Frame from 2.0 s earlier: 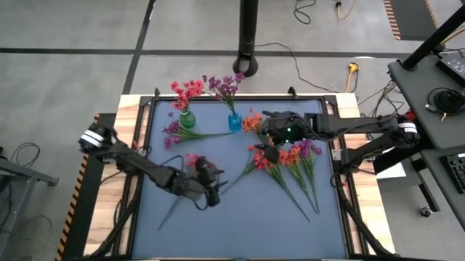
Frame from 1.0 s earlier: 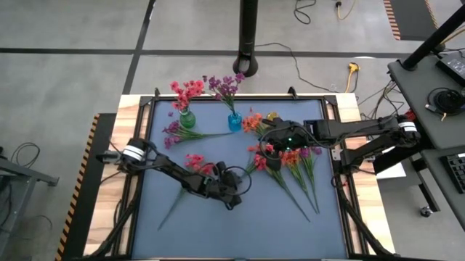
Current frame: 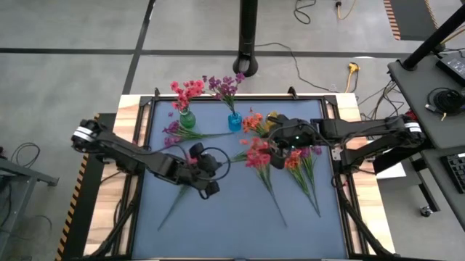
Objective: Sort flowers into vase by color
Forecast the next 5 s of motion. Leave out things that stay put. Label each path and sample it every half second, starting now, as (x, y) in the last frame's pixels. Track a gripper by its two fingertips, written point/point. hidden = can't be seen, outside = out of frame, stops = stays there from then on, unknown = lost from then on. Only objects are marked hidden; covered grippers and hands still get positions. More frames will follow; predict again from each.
orange flower bunch: (246, 154) (245, 144) (241, 141) (238, 143) (240, 147) (241, 142) (242, 140) (245, 145) (244, 150) (238, 139) (237, 136)
pink flower bunch: (264, 173) (259, 164) (256, 161) (253, 162) (247, 166) (250, 172) (243, 175) (242, 176) (247, 175) stops
robot's left gripper: (220, 163)/(220, 163) (224, 155)/(224, 155) (219, 156)/(219, 157) (208, 159)/(208, 160) (214, 163)/(214, 163) (209, 160)/(209, 161) (213, 158)/(213, 159) (217, 162)/(217, 162) (208, 168)/(208, 169) (213, 169)/(213, 169) (212, 157)/(212, 158)
robot's right gripper: (259, 150)/(261, 138) (253, 167)/(252, 155) (263, 162)/(264, 153) (264, 163)/(264, 153) (252, 165)/(254, 156) (257, 161)/(258, 152) (253, 168)/(253, 158) (240, 168)/(242, 159) (251, 165)/(253, 156) (247, 166)/(249, 157) (234, 162)/(236, 152)

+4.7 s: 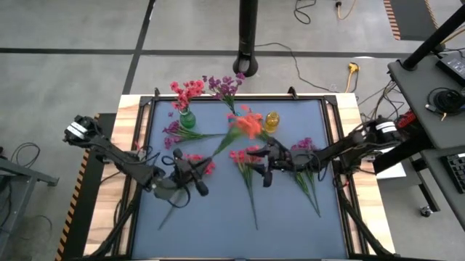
orange flower bunch: (236, 134) (237, 138) (238, 141) (238, 144) (267, 110) (283, 86) (281, 87) (279, 92) stops
robot's left gripper: (211, 158)/(211, 158) (215, 159)/(215, 159) (219, 161)/(219, 162) (212, 158)/(216, 164) (205, 153)/(209, 160) (205, 151)/(208, 159) (201, 146)/(205, 154) (201, 146)/(205, 154) (201, 146)/(205, 153) (199, 164)/(202, 170) (183, 188)/(186, 193)
robot's right gripper: (245, 163)/(246, 154) (226, 161)/(228, 149) (218, 157)/(220, 148) (220, 154)/(220, 153) (257, 118)/(257, 118) (274, 90)/(275, 90) (272, 94)/(272, 93) (271, 100)/(275, 97) (276, 108)/(284, 102) (278, 116)/(288, 109) (276, 121)/(285, 113)

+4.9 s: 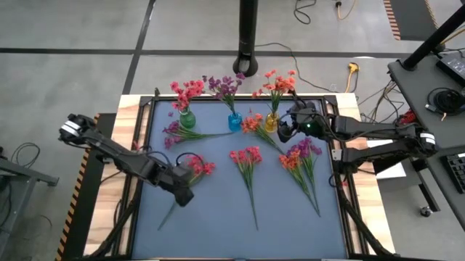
pink flower bunch: (188, 181) (189, 180) (194, 180) (207, 180) (220, 180) (220, 174) (216, 166) (217, 160) (225, 142) (222, 110) (203, 95)
robot's left gripper: (185, 187)/(188, 192) (181, 187)/(186, 192) (186, 192)/(186, 193) (208, 197)/(208, 198) (222, 183)/(222, 183) (215, 169)/(215, 169) (215, 167)/(215, 167) (212, 163)/(213, 169) (187, 175)/(191, 184) (186, 175)/(190, 184) (175, 174)/(179, 181)
robot's right gripper: (276, 120)/(285, 112) (274, 125)/(283, 116) (273, 128)/(281, 120) (271, 139)/(278, 128) (246, 164)/(248, 150) (220, 176)/(219, 159) (201, 173)/(201, 163) (202, 168)/(202, 166) (211, 145)/(211, 144) (204, 110)/(205, 110) (190, 96)/(190, 96)

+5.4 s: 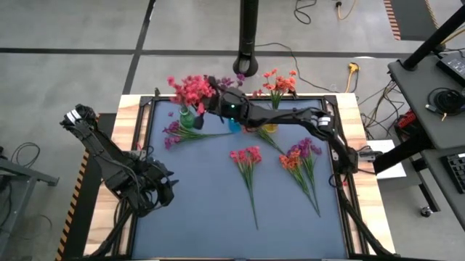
robot's right gripper: (182, 96)/(182, 96) (179, 98)/(179, 98) (179, 99)/(179, 98) (179, 99)/(180, 99) (179, 97)/(179, 97) (179, 99)/(180, 99) (180, 101)/(181, 97) (184, 108)/(186, 99) stops

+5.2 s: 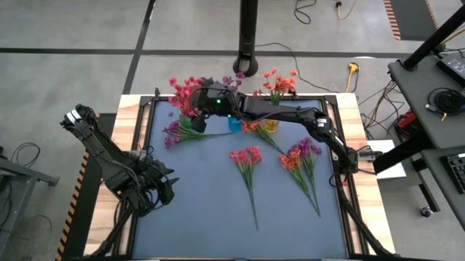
robot's left gripper: (174, 171)/(178, 178) (174, 171)/(178, 178) (175, 171)/(178, 178) (178, 149)/(183, 156) (179, 123)/(187, 127) (190, 113)/(197, 117) (189, 107)/(196, 111) (180, 117)/(186, 123) (170, 132)/(175, 139) (166, 157)/(171, 164) (170, 181)/(174, 189)
robot's right gripper: (182, 113)/(188, 96) (182, 115)/(186, 98) (185, 112)/(190, 94) (191, 101)/(195, 81) (215, 90)/(220, 66) (240, 81)/(245, 56) (250, 87)/(256, 64) (271, 111)/(280, 95) (272, 137)/(283, 123) (273, 158)/(280, 144) (288, 167)/(296, 153)

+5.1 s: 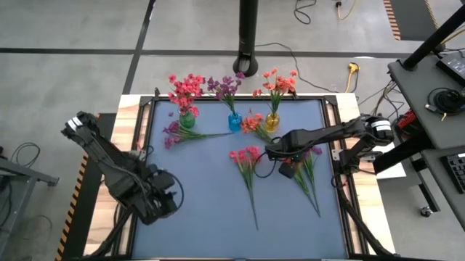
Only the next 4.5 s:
pink flower bunch: (247, 175) (247, 175) (247, 175) (247, 175) (247, 175) (248, 179) (248, 194) (248, 202) stops
orange flower bunch: (260, 131) (260, 131) (260, 131) (260, 131) (258, 135) (255, 145) (252, 156) (250, 159) stops
orange flower bunch: (298, 176) (298, 176) (298, 176) (298, 176) (298, 176) (298, 181) (297, 186) stops
robot's left gripper: (173, 185)/(176, 193) (182, 196)/(186, 204) (188, 207)/(192, 215) (190, 209)/(195, 216) (199, 197)/(204, 205) (200, 196)/(204, 203) (200, 195)/(204, 203) (200, 195)/(205, 202) (201, 193)/(205, 201) (202, 191)/(207, 198)
robot's right gripper: (292, 167)/(301, 154) (279, 153)/(286, 139) (268, 150)/(274, 138) (270, 147)/(275, 137) (271, 147)/(272, 144) (270, 151)/(271, 151) (268, 166)/(268, 165) (265, 165)/(266, 159) (260, 171)/(260, 162) (256, 163)/(256, 163)

